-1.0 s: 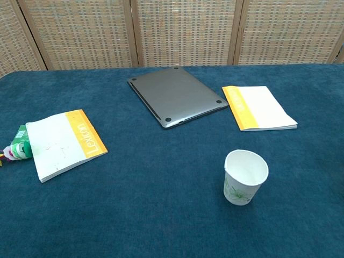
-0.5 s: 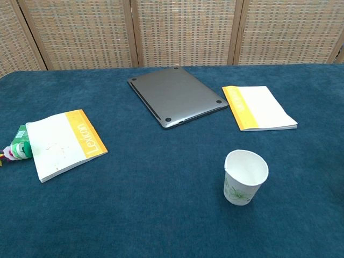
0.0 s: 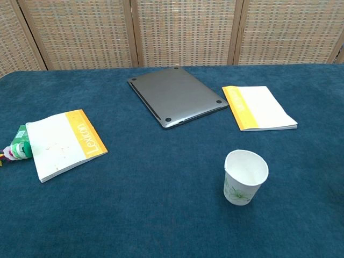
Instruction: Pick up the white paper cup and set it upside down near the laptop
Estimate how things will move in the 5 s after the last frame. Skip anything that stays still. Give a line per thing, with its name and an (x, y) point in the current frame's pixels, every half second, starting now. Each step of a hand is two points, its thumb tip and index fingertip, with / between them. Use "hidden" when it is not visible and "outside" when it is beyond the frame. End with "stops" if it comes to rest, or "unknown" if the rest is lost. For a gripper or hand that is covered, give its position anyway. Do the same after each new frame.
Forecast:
white paper cup: (243, 178) (243, 178) (243, 178) (243, 178) (243, 178) (242, 178) (236, 173) (210, 133) (197, 132) (203, 136) (217, 136)
right robot hand: outside (329, 160)/(289, 85) (291, 183)/(248, 118) (275, 194)/(234, 135) (260, 194)/(224, 141) (252, 190)/(228, 151) (245, 183)/(227, 148) (217, 141)/(208, 108) (201, 138)/(197, 109) (207, 143)/(204, 114) (227, 147)/(219, 111)

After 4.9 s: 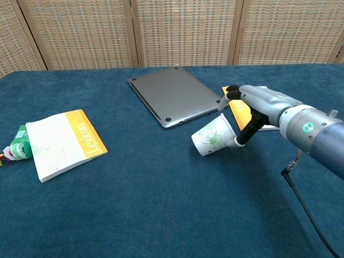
white paper cup: (215, 135) (223, 137) (223, 137) (223, 137) (220, 136) (216, 135) (211, 132) (207, 124) (216, 133) (226, 137) (230, 139)
right robot hand: (227, 144)/(219, 110) (228, 157)/(216, 117) (211, 159)/(198, 126) (209, 158)/(196, 127) (208, 154)/(197, 126) (204, 145)/(199, 120) (197, 130)/(203, 108) (196, 121)/(202, 101) (205, 130)/(210, 110) (227, 130)/(232, 99) outside

